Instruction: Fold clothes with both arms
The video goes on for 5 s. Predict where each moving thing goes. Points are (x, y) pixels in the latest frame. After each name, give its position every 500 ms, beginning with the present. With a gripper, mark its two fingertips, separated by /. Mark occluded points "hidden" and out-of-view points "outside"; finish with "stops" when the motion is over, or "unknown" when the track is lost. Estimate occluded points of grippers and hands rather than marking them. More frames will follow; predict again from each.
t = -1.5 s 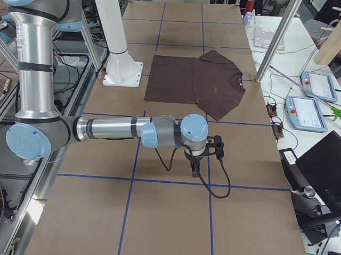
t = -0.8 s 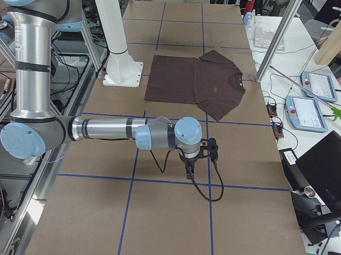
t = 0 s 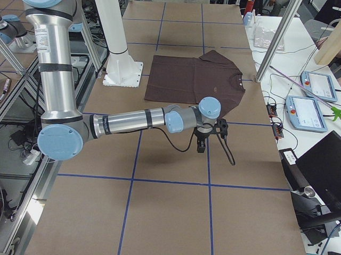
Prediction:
robot's left gripper: outside outside outside outside outside outside outside outside outside (201, 12)/(201, 15) (211, 36)/(212, 41)
robot's right gripper: (198, 134)/(199, 151) (215, 114)/(213, 125) (219, 111)/(216, 119) (219, 113)/(217, 120) (219, 115)/(217, 121) (218, 117)/(217, 121) (219, 113)/(218, 115) (219, 103)/(219, 103) (221, 91)/(221, 91) (221, 80)/(219, 87) (213, 80)/(209, 92)

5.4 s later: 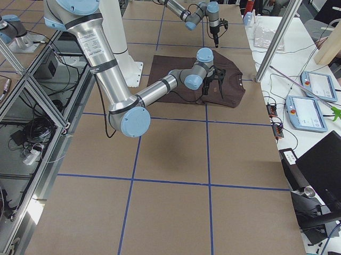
robot's left gripper: (215, 42)/(216, 48) (214, 47)/(215, 51) (213, 48)/(214, 52) (212, 49)/(213, 53) (213, 52)/(213, 53) (215, 55)/(215, 55) (214, 61)/(214, 61) (217, 62)/(217, 63) (205, 57)/(206, 60) (196, 53)/(196, 56) (195, 53)/(196, 55)
robot's right gripper: (210, 82)/(206, 94) (210, 83)/(206, 94) (210, 83)/(206, 95) (210, 83)/(206, 95) (210, 83)/(206, 94) (210, 82)/(206, 94) (210, 82)/(206, 94) (209, 82)/(205, 94) (187, 78)/(182, 89) (161, 84)/(155, 94) (152, 90)/(144, 98)

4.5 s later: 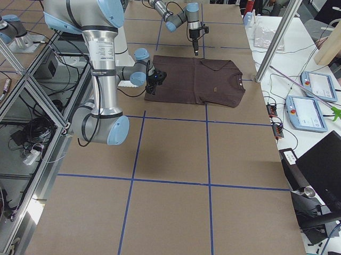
robot's left gripper: (195, 53)/(196, 56) (195, 53)/(196, 55) (196, 53)/(197, 55) (196, 52)/(197, 55) (195, 52)/(197, 55) (190, 53)/(192, 55) (174, 55)/(176, 57) (173, 55)/(175, 57) (173, 55)/(175, 57) (172, 55)/(175, 57) (168, 52)/(170, 55)
robot's right gripper: (161, 85)/(154, 94) (152, 90)/(144, 98) (151, 94)/(144, 100) (148, 99)/(147, 100) (147, 99)/(147, 99) (146, 96)/(146, 96) (145, 98)/(145, 98) (148, 96)/(142, 101) (147, 96)/(142, 102) (145, 99)/(144, 100) (145, 95)/(145, 95)

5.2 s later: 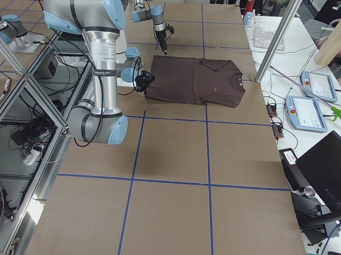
robot's left gripper: (163, 52)/(166, 55) (157, 53)/(159, 57) (156, 54)/(158, 57) (156, 55)/(158, 57) (157, 56)/(157, 56) (155, 54)/(157, 57) (155, 55)/(156, 57) (155, 56)/(155, 56) (152, 51)/(152, 51) (146, 44)/(146, 44) (170, 45)/(170, 45)
robot's right gripper: (145, 94)/(145, 94) (146, 93)/(146, 93) (146, 93)/(146, 93) (147, 93)/(147, 93) (147, 93)/(147, 93) (147, 93)/(147, 93) (147, 94)/(147, 94) (147, 94)/(147, 94) (143, 91)/(143, 91) (142, 84)/(142, 85) (164, 83)/(164, 83)

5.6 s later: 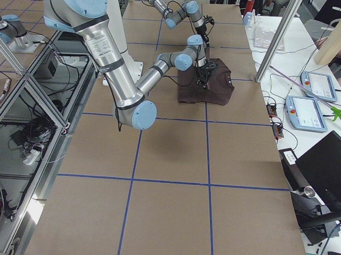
dark brown T-shirt: (205, 80) (206, 79) (208, 79) (208, 79) (208, 79) (208, 79) (208, 79) (201, 81) (190, 83) (180, 85) (174, 87)
robot's left gripper: (208, 46)/(208, 46) (217, 49)/(217, 49) (220, 50)/(221, 51) (220, 47)/(222, 49) (219, 45)/(220, 47) (218, 45)/(220, 46) (218, 43)/(219, 45) (217, 43)/(219, 45) (217, 42)/(219, 44) (217, 41)/(219, 42) (211, 43)/(212, 45)
robot's right gripper: (205, 89)/(205, 89) (220, 95)/(220, 95) (226, 96)/(225, 97) (212, 90)/(209, 94) (190, 91)/(184, 97) (187, 95)/(181, 100) (189, 96)/(183, 101) (187, 98)/(186, 98) (177, 88)/(177, 88) (141, 86)/(141, 86) (132, 84)/(129, 87)

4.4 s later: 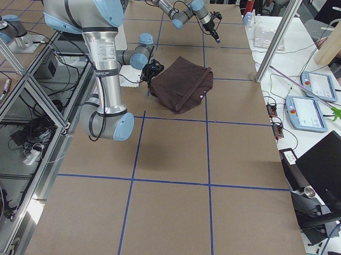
dark brown T-shirt: (182, 85) (175, 87) (168, 88) (165, 89) (165, 89) (165, 89) (165, 89) (165, 89) (165, 89) (173, 86) (183, 82)
robot's left gripper: (217, 41)/(219, 43) (214, 42)/(216, 43) (193, 49)/(194, 50) (179, 55)/(180, 56) (172, 59)/(174, 61) (171, 59)/(173, 61) (170, 59)/(172, 62) (169, 60)/(170, 62) (169, 61)/(169, 62) (173, 59)/(173, 59) (202, 58)/(202, 58)
robot's right gripper: (148, 84)/(148, 84) (130, 87)/(128, 88) (145, 73)/(137, 80) (156, 69)/(148, 78) (160, 69)/(153, 78) (160, 69)/(153, 78) (160, 69)/(153, 78) (160, 69)/(153, 78) (160, 69)/(153, 78) (161, 69)/(153, 78) (163, 68)/(156, 77)

